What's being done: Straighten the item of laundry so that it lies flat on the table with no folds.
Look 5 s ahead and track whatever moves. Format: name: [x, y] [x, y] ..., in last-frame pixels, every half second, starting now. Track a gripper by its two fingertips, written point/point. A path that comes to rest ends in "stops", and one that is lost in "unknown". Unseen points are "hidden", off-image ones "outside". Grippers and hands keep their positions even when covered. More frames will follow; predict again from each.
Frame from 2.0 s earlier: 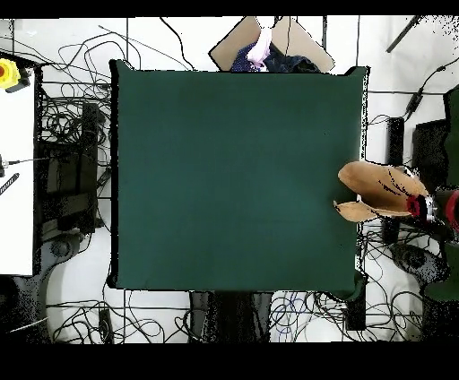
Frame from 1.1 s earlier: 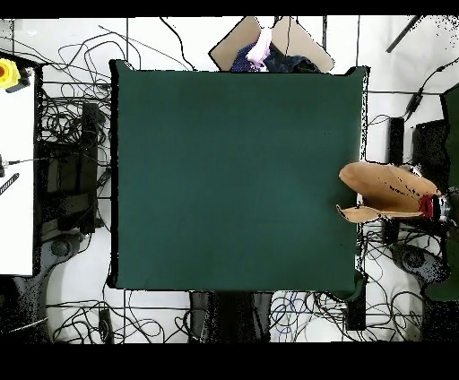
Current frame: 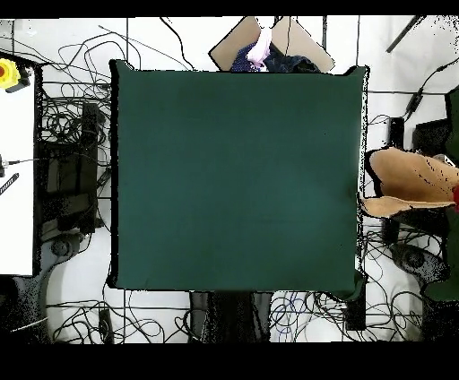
tan towel: [411, 182] [422, 184] [392, 191] [370, 188] [360, 188] [345, 194] [331, 192] [326, 189] [323, 188] stops
gripper: [457, 191]/[457, 191] outside [440, 197]/[440, 197] [396, 191]/[396, 191] [353, 185]/[353, 185] [318, 191]/[318, 191] [294, 188]/[294, 188] [280, 189]/[280, 189] [278, 183]/[278, 183] [270, 185]/[270, 185] [265, 184]/[265, 184]

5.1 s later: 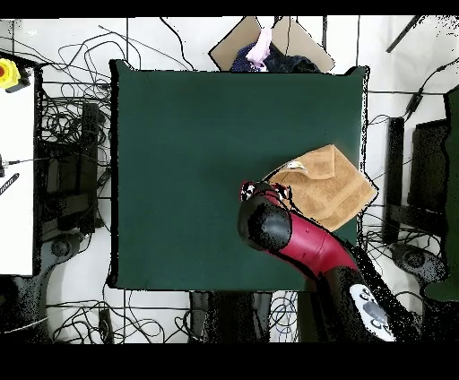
tan towel: [319, 189] [316, 188] [315, 188] [311, 189] [304, 191] [295, 194] [284, 196] [278, 198] stops
gripper: [264, 183]/[264, 183] [263, 180]/[263, 180] [262, 177]/[262, 177] [257, 180]/[257, 180] [249, 185]/[249, 185] [241, 192]/[241, 192] [228, 192]/[228, 192] [221, 197]/[221, 197] [216, 200]/[223, 203] [216, 196]/[228, 202] [281, 191]/[292, 200]

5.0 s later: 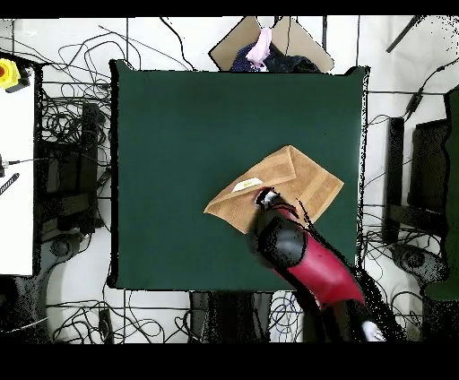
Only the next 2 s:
gripper: [258, 191]/[270, 199] [344, 185]/[353, 197] [357, 170]/[365, 181] [313, 160]/[323, 169] [293, 161]/[303, 169]

